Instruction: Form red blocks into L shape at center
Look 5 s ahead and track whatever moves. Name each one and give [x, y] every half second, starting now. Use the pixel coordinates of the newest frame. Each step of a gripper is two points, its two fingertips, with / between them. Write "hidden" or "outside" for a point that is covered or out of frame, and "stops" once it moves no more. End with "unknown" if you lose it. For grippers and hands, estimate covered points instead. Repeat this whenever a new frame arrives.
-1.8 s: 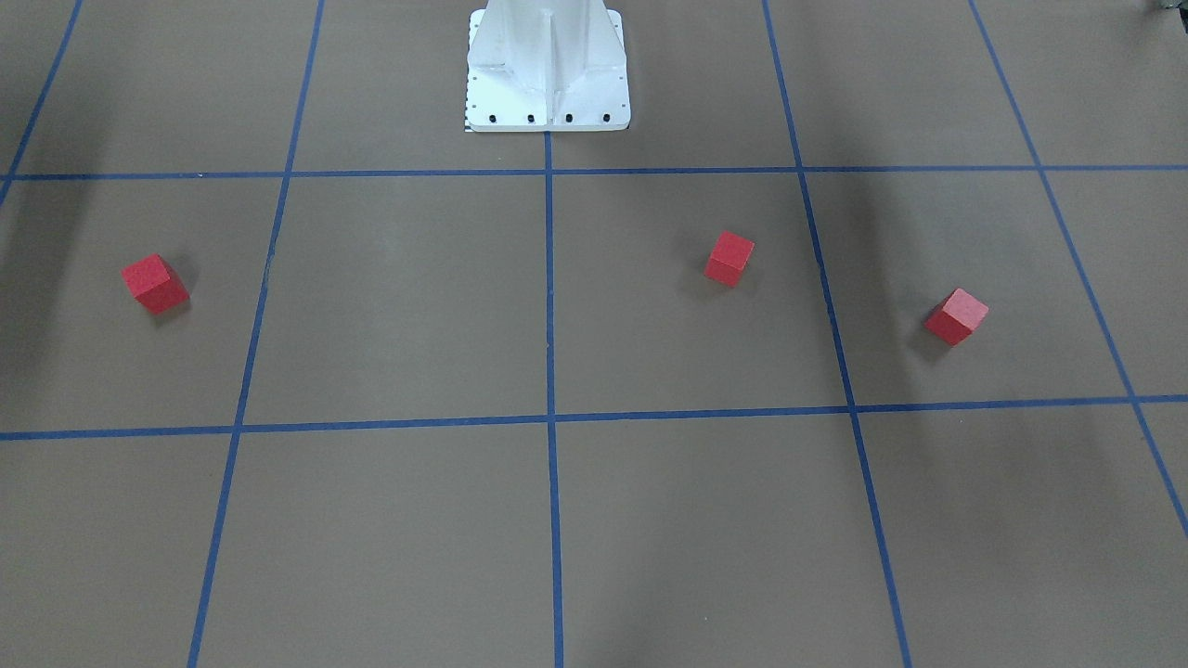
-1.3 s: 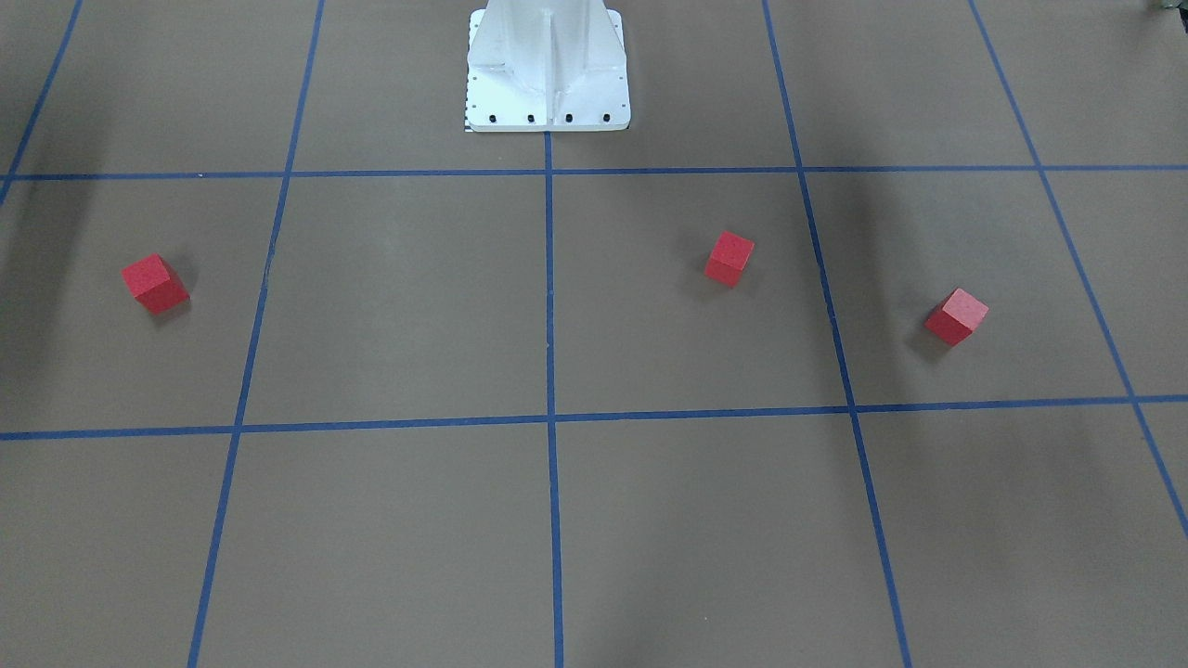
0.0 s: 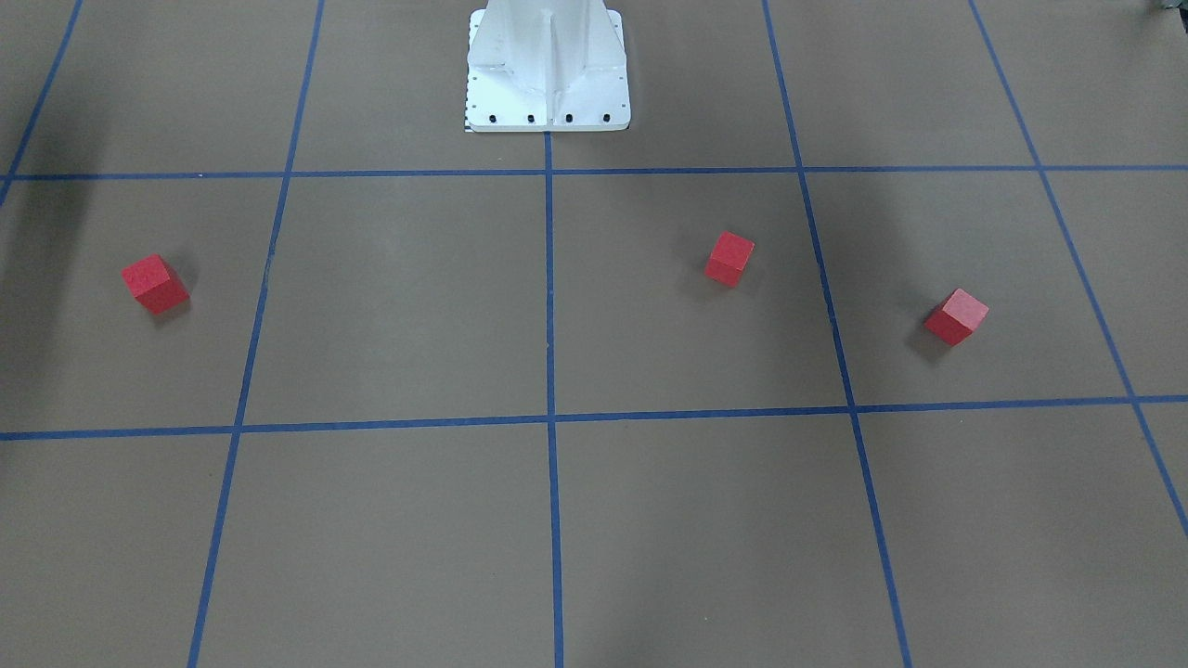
red block: [156, 284] [156, 284] [156, 284] [156, 284] [156, 284] [156, 284] [195, 284] [311, 285] [427, 285] [520, 284] [530, 276]
robot's right gripper: outside outside [94, 255]/[25, 294] [155, 263]/[89, 297] [176, 264]/[112, 295] [177, 267]/[118, 295] [181, 276]/[145, 293] [287, 304]/[248, 314] [459, 283]/[420, 287] [549, 275]/[512, 275] [568, 259]/[532, 259]

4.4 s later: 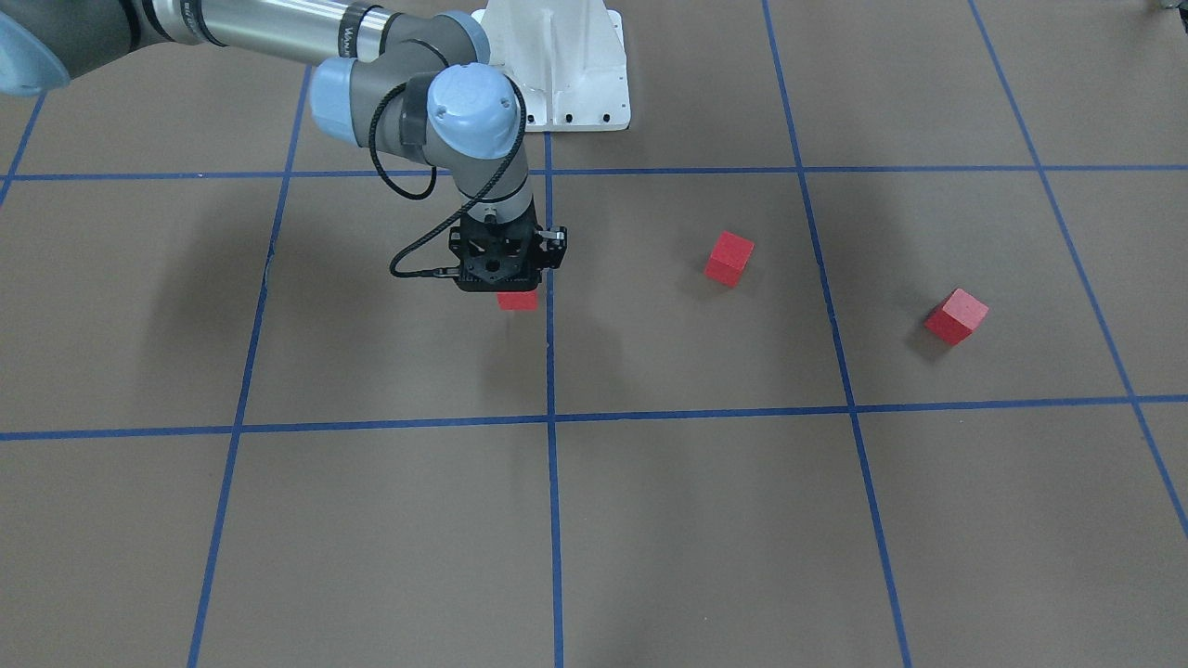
red block: [518, 286] [528, 278] [538, 270] [548, 263] stops
robot's left gripper: outside outside outside outside outside outside outside/[1171, 296] [1109, 339]/[1035, 298] [1034, 328]/[970, 289] [1010, 337]/[951, 301] [989, 333]/[933, 298]
robot's right gripper: [538, 279]/[501, 279] [566, 261]/[531, 261] [569, 256]/[534, 256] [569, 257]/[534, 257] [571, 258]/[532, 258] [584, 254]/[522, 255] [538, 290]/[466, 290] [357, 328]/[273, 341] [125, 344]/[29, 369] outside outside

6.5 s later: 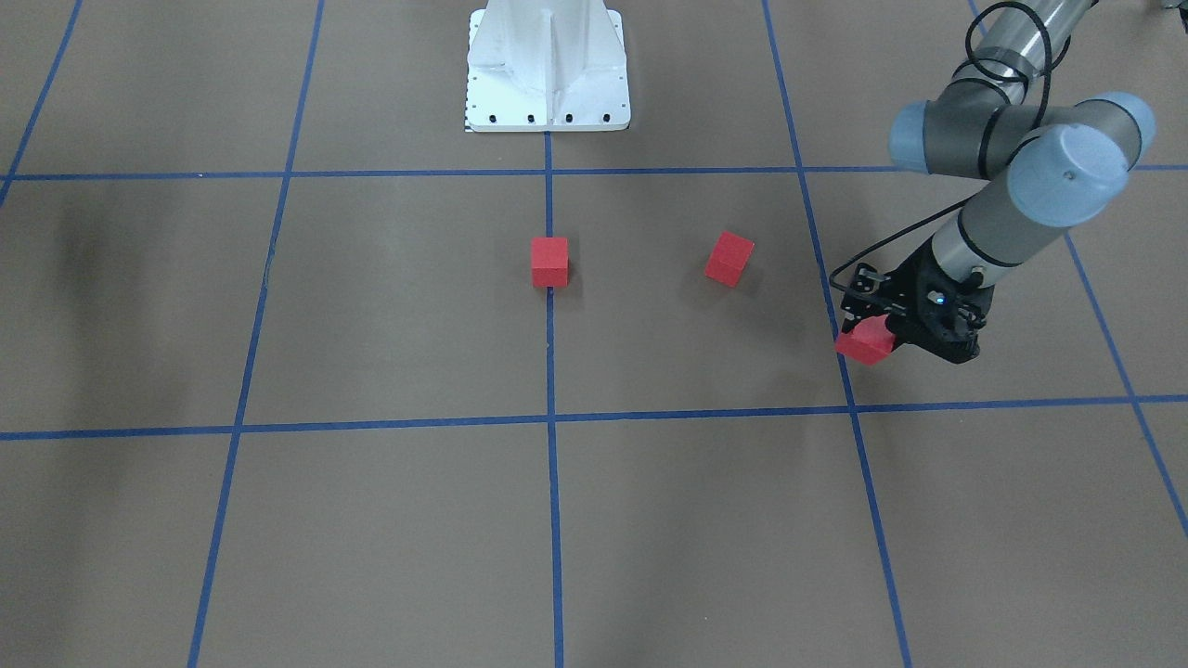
red block: [867, 336] [764, 322] [662, 308] [560, 295] [547, 290] stops
robot's left gripper: [885, 346]/[849, 328] [695, 315]/[656, 302] [584, 290]/[545, 285] [567, 296]/[528, 295] stops

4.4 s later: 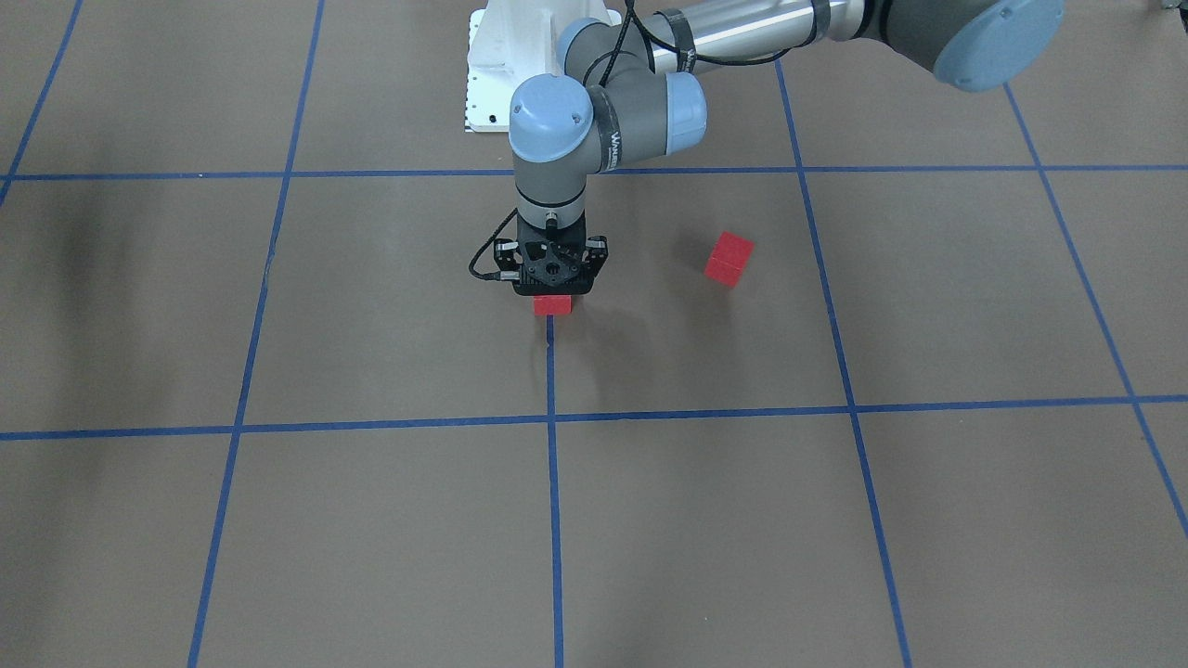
robot's left gripper: [571, 291]/[534, 291] [571, 289]/[534, 290] [571, 288]/[533, 289] [576, 287]/[529, 287] [582, 285]/[519, 284] [656, 286]/[593, 271] [755, 260]/[695, 237] [765, 252]/[707, 229] [763, 260]/[707, 241] [749, 262]/[712, 249] [738, 257]/[705, 245]

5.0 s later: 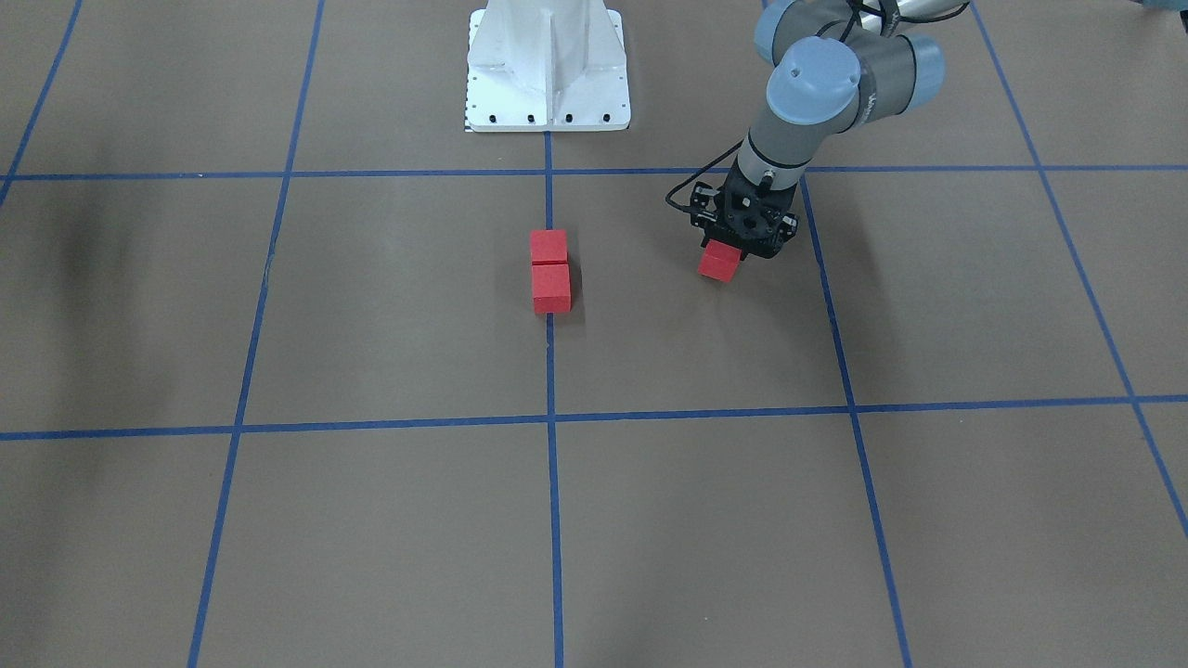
red block: [722, 256] [701, 254] [680, 251] [674, 257] [674, 267] [658, 270] [637, 271] [619, 271] [606, 272] [593, 273] [592, 275]
robot's left gripper: [739, 257]/[707, 245] [710, 260]/[677, 245] [698, 264]/[673, 238] [680, 259]/[659, 229] [683, 274]/[663, 245] [670, 287]/[658, 256] [647, 281]/[642, 250] [617, 282]/[613, 251] [601, 285]/[598, 255] stops

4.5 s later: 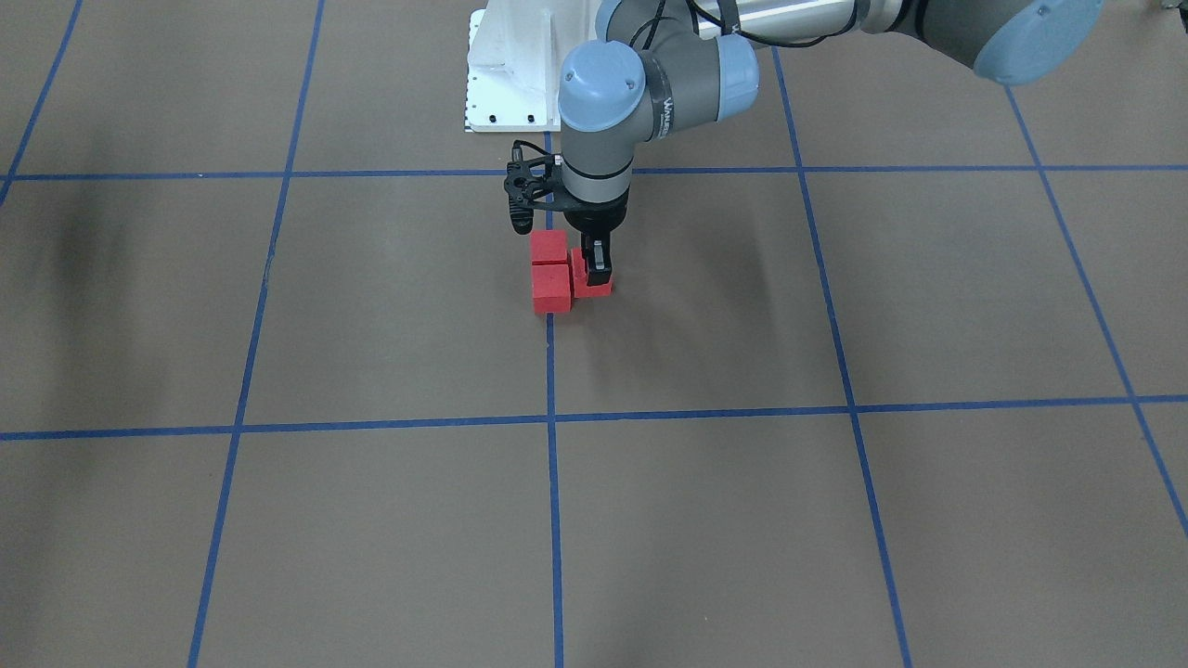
robot's left gripper: [594, 284]/[591, 253] [595, 285]/[592, 255] [593, 287]/[589, 257] [593, 291]/[589, 261] [589, 295]/[586, 264] [591, 295]/[588, 265] [591, 294]/[588, 264] [592, 295]/[589, 264] [591, 300]/[587, 260] [594, 303]/[589, 254] [686, 321]/[668, 267]

